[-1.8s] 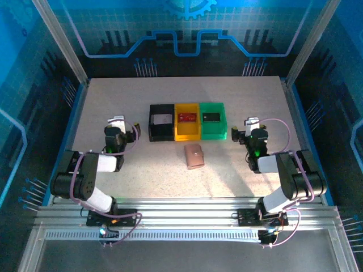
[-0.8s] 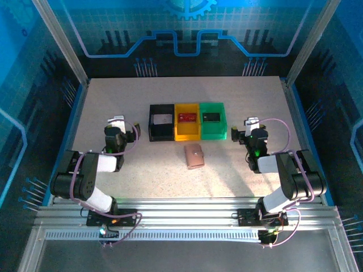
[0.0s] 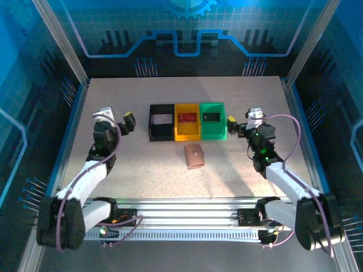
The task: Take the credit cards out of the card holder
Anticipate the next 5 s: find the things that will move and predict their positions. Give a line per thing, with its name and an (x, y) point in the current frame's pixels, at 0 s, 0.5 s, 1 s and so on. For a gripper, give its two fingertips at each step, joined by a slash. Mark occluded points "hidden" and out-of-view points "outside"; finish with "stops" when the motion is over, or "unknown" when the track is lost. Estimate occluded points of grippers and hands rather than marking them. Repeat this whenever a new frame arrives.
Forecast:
robot's left gripper: (107, 118)/(126, 111) (119, 129)/(132, 118) (132, 150)/(147, 140) (135, 158)/(152, 147) (143, 159)/(160, 149) (152, 158)/(170, 150) (153, 156)/(172, 148) (155, 156)/(173, 148) (155, 157)/(174, 149) stops
robot's right gripper: (233, 117)/(254, 114) (214, 122)/(233, 121) (200, 156)/(215, 151) (193, 154)/(206, 149) (194, 156)/(202, 153) (195, 157)/(200, 155) (195, 157)/(198, 156) (194, 153)/(199, 151) (195, 154)/(201, 152) (195, 155)/(201, 153) (195, 157)/(199, 155)

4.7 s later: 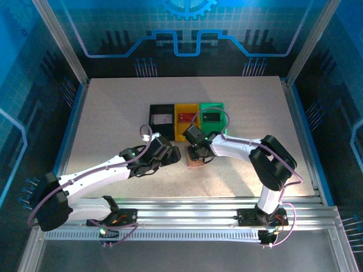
brown leather card holder: (194, 156) (194, 157) (194, 159) (195, 160) (195, 160) (194, 160) (193, 161) (188, 162) (182, 162) (180, 162) (183, 164)
robot's left gripper: (156, 158)/(175, 150) (156, 160)/(174, 152) (161, 164)/(179, 157) (164, 169)/(183, 162) (164, 171)/(182, 164) (164, 169)/(182, 162) (164, 169)/(182, 161) (163, 168)/(181, 161) (158, 166)/(175, 157) stops
robot's right gripper: (195, 155)/(200, 153) (196, 157)/(197, 156) (195, 163)/(195, 163) (193, 158)/(200, 156) (194, 158)/(202, 156) (196, 158)/(200, 157) (197, 157)/(197, 157) (193, 159)/(193, 159) (190, 159)/(190, 159) (185, 155)/(185, 155) (196, 165)/(196, 165)

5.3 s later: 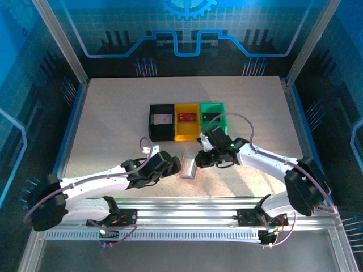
brown leather card holder: (187, 167) (181, 166) (182, 167) (182, 168) (181, 168) (180, 168) (182, 169) stops
robot's left gripper: (158, 169)/(175, 160) (159, 169)/(177, 161) (169, 166)/(187, 158) (167, 166)/(185, 158) (169, 168)/(187, 160) (168, 169)/(186, 161) (169, 173)/(186, 166) (172, 172)/(187, 165) (173, 171)/(186, 163) (174, 166)/(186, 158) (178, 163)/(188, 155)

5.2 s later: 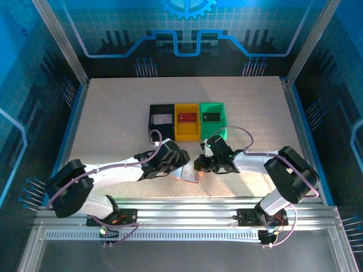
robot's left gripper: (177, 161)/(186, 155) (183, 161)/(189, 158) (182, 165)/(188, 162) (183, 166)/(187, 164) (184, 166)/(186, 165) (184, 166)/(185, 165) (184, 165)/(184, 165) (184, 165)/(184, 165) (185, 162)/(185, 162) (184, 165)/(187, 164) (184, 166)/(188, 165)

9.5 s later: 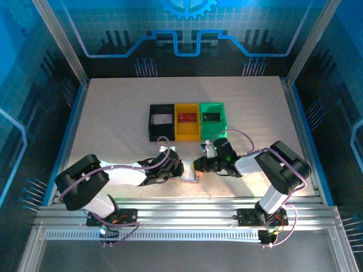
robot's right gripper: (192, 167)/(192, 167) (192, 169)/(192, 169) (194, 171)/(196, 171) (199, 174)/(201, 174) (198, 174)/(199, 174) (198, 173)/(199, 174) (197, 173)/(198, 173) (197, 173)/(198, 173) stops

